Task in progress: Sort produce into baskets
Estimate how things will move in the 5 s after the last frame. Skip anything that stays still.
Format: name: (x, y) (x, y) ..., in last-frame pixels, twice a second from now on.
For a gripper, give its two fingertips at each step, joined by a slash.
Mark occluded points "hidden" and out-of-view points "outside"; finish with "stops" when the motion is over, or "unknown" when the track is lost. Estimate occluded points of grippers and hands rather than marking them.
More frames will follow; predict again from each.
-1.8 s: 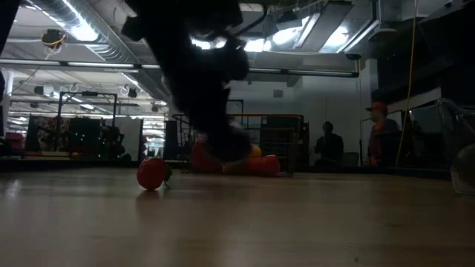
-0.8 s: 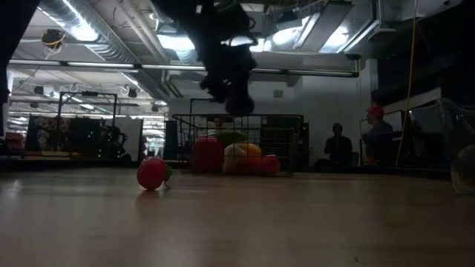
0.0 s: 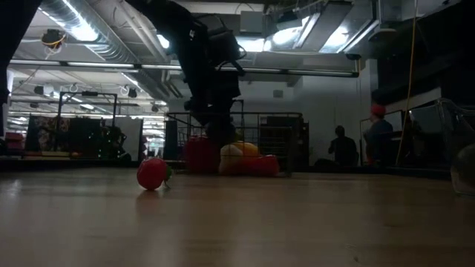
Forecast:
robot's left gripper: (217, 135)/(228, 135) (222, 132)/(233, 133) (224, 132)/(235, 133) (229, 124)/(240, 124) (232, 92)/(244, 88) (205, 42)/(211, 25) (176, 6)/outside outside (129, 21)/(126, 1) (138, 41)/(136, 22) (156, 46)/(152, 19)
robot's right gripper: outside outside outside outside outside (380, 72)/(350, 67) (229, 27)/(241, 46) (148, 58)/(174, 82) (130, 122)/(155, 128) (133, 138)/(152, 142) (138, 170)/(156, 168)

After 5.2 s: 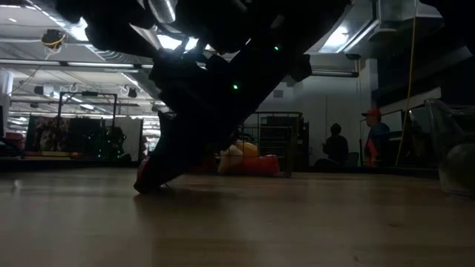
red strawberry: (154, 174) (153, 173) (152, 172) (170, 131) (220, 33) (350, 9) (428, 1) (463, 38) hidden hidden hidden
robot's left gripper: (158, 52)/(152, 27) (163, 58)/(148, 25) (143, 61)/(129, 34) (142, 67)/(127, 45) (141, 61)/(125, 40) (129, 49)/(112, 30) (125, 52)/(107, 33) (125, 61)/(107, 44) stops
robot's right gripper: (137, 173)/(155, 170) (139, 171)/(152, 169) (141, 171)/(151, 169) (160, 129)/(167, 133) (216, 23)/(213, 41) outside/(331, 11) outside outside/(469, 34) outside outside outside

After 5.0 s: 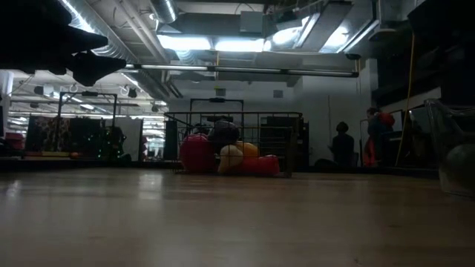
robot's right gripper: outside outside outside outside outside/(397, 30) outside outside/(392, 26) (414, 27)/(395, 45) (412, 39)/(394, 55) (394, 47)/(381, 59) (398, 53)/(383, 65)

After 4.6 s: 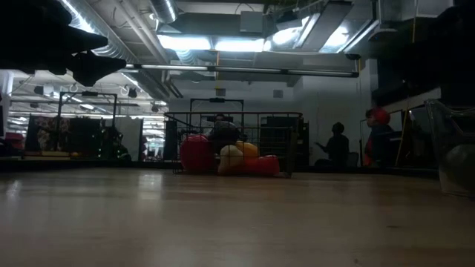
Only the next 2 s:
robot's right gripper: (395, 47)/(382, 58) (397, 55)/(383, 67) stops

